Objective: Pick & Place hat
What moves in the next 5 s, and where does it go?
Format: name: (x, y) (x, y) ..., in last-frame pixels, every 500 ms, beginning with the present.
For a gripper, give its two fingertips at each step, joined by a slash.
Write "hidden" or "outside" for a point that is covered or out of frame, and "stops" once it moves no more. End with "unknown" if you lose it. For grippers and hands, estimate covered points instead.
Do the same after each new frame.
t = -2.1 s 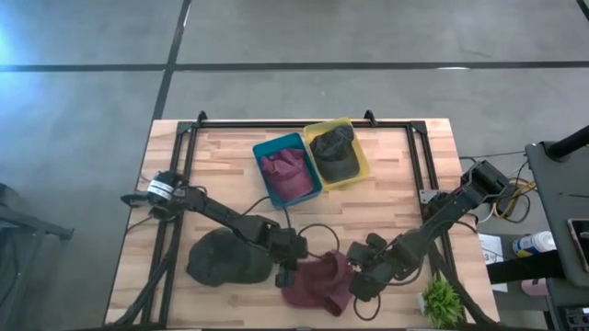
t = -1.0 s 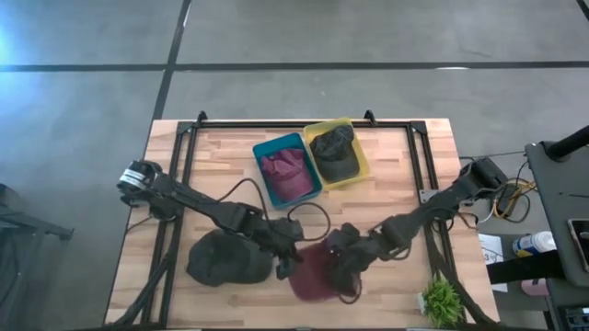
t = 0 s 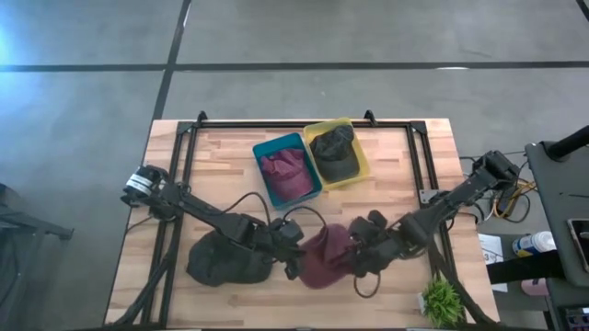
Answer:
maroon cap: (330, 257) (333, 261) (334, 258) (331, 253) (329, 254) (329, 251) (329, 245) (337, 242) (340, 233) (338, 216) (338, 202)
robot's left gripper: (305, 252)/(305, 252) (309, 255)/(309, 255) (308, 252)/(309, 252) (306, 251)/(306, 251) (308, 252)/(308, 252) (309, 252)/(309, 253) (306, 247)/(306, 247) (312, 245)/(312, 246) (320, 241)/(320, 241) (317, 223)/(317, 223) (320, 214)/(320, 214)
robot's right gripper: (345, 248)/(350, 238) (326, 241)/(331, 231) (333, 244)/(336, 233) (349, 250)/(352, 238) (333, 261)/(336, 250) (325, 253)/(328, 242) (343, 250)/(345, 238) (359, 284)/(368, 278) (354, 280)/(361, 276) (345, 257)/(352, 254) (337, 232)/(344, 229)

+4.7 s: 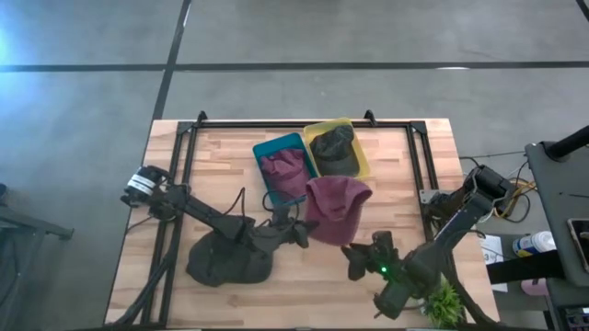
maroon cap: (337, 209) (339, 197) (336, 187) (326, 179) (305, 166) (286, 162) (280, 171) (278, 176) stops
robot's left gripper: (318, 220)/(318, 220) (323, 208)/(323, 208) (324, 207)/(325, 207) (280, 212)/(287, 219) (245, 209)/(252, 216) (233, 204)/(240, 210) (226, 197)/(232, 202) (225, 192)/(231, 197) (230, 194)/(235, 197) (240, 198)/(247, 201) (248, 180)/(256, 185)
robot's right gripper: (342, 247)/(349, 244) (336, 224)/(342, 221) (340, 206)/(341, 206) (344, 196)/(344, 196) (323, 174)/(324, 174) (312, 156)/(312, 155) (300, 163)/(300, 163) (301, 176)/(300, 169) (302, 194)/(301, 185) (301, 197)/(303, 188) (301, 198)/(303, 190)

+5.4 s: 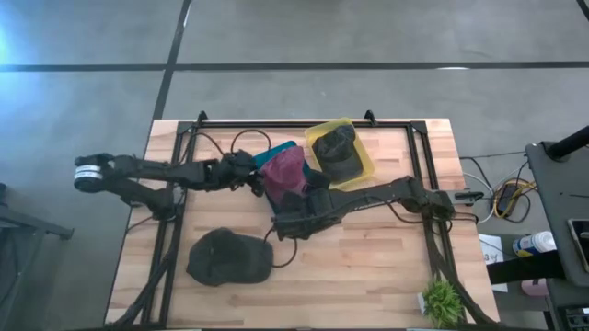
dark grey cap: (229, 257) (229, 257) (229, 257) (229, 257) (229, 257) (229, 260) (234, 264) (247, 270) (272, 262) (300, 251) (315, 252)
robot's left gripper: (257, 167)/(264, 173) (270, 164)/(277, 171) (250, 162)/(257, 169) (226, 201)/(230, 207) (216, 244)/(221, 251) (214, 257)/(218, 265) (228, 269)/(232, 277) (254, 265)/(258, 272) (257, 267)/(261, 275) (246, 236)/(249, 245) (280, 242)/(286, 251)
robot's right gripper: (302, 200)/(305, 192) (302, 201)/(305, 193) (303, 198)/(306, 191) (289, 233)/(291, 225) (280, 267)/(284, 261) (271, 263)/(275, 261) (273, 261)/(278, 259) (273, 264)/(278, 261) (282, 253)/(282, 252) (328, 224)/(328, 223) (344, 258)/(344, 258)

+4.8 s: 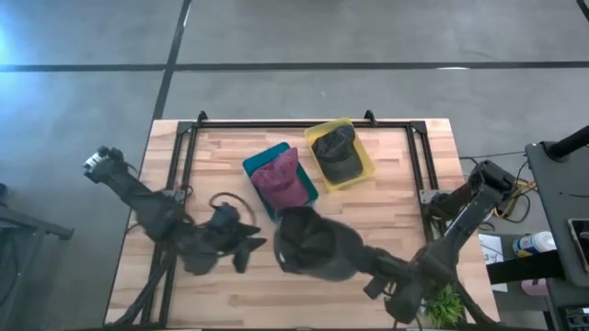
dark grey cap: (317, 245) (312, 262) (309, 271) (309, 270) (309, 270) (308, 271) (306, 271) (302, 271) (302, 274) (301, 273) (295, 267)
robot's left gripper: (260, 230)/(266, 239) (306, 266)/(311, 276) (314, 261)/(318, 272) (290, 252)/(294, 264) (259, 236)/(265, 246) (282, 260)/(286, 271) (299, 268)/(303, 279) (284, 250)/(289, 263) (254, 232)/(258, 244) (281, 256)/(284, 268) (288, 257)/(293, 268)
robot's right gripper: (343, 246)/(343, 246) (338, 265)/(338, 265) (334, 273)/(334, 273) (336, 272)/(336, 272) (338, 276)/(338, 276) (338, 278)/(337, 278) (328, 272)/(327, 272) (327, 273)/(327, 273) (328, 275)/(328, 275) (327, 275)/(326, 275) (314, 265)/(314, 265)

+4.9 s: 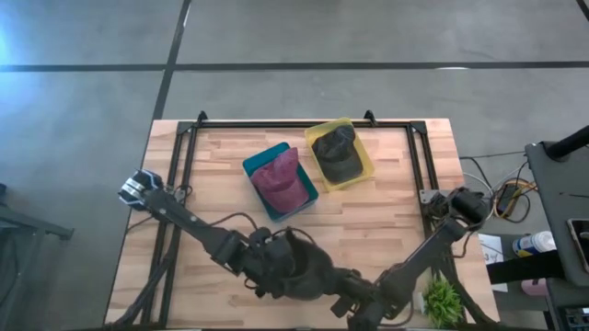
dark grey cap: (295, 267) (293, 268) (291, 267) (289, 265) (290, 263) (291, 262) (289, 264) (286, 259) (284, 256) stops
robot's left gripper: (287, 257)/(292, 268) (300, 260)/(304, 272) (296, 245)/(299, 257) (268, 250)/(270, 262) (288, 270)/(290, 281) (286, 247)/(289, 259) (278, 255)/(281, 266) (290, 245)/(293, 255) (274, 235)/(277, 245) (260, 236)/(263, 246) (274, 252)/(276, 262)
robot's right gripper: (316, 268)/(316, 268) (311, 266)/(311, 266) (310, 268)/(309, 268) (310, 268)/(310, 268) (309, 266)/(309, 265) (310, 264)/(310, 264) (308, 266)/(308, 266) (302, 263)/(302, 263) (301, 257)/(301, 256) stops

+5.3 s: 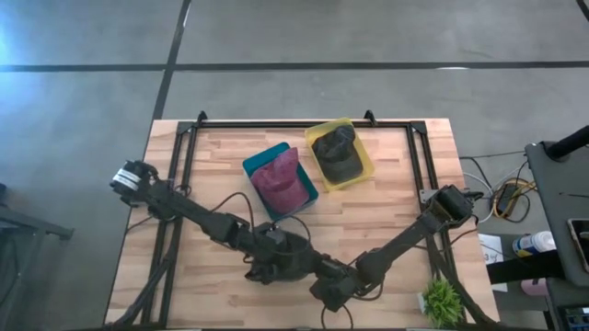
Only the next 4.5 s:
dark grey cap: (281, 254) (284, 251) (289, 243) (305, 211) (321, 180) (331, 165) (341, 153) stops
robot's left gripper: (285, 256)/(287, 266) (277, 248)/(279, 260) (270, 211)/(275, 225) (265, 213)/(270, 225) (261, 215)/(267, 227) (252, 198)/(256, 210) (248, 184)/(253, 195) (251, 183)/(256, 195) (254, 178)/(258, 189) (268, 158)/(271, 170)
robot's right gripper: (299, 254)/(299, 254) (301, 256)/(300, 256) (312, 255)/(312, 255) (318, 246)/(318, 246) (324, 213)/(324, 213) (343, 171)/(343, 171) (343, 163)/(343, 163) (336, 169)/(337, 169) (329, 176)/(334, 179) (350, 182)/(359, 184)

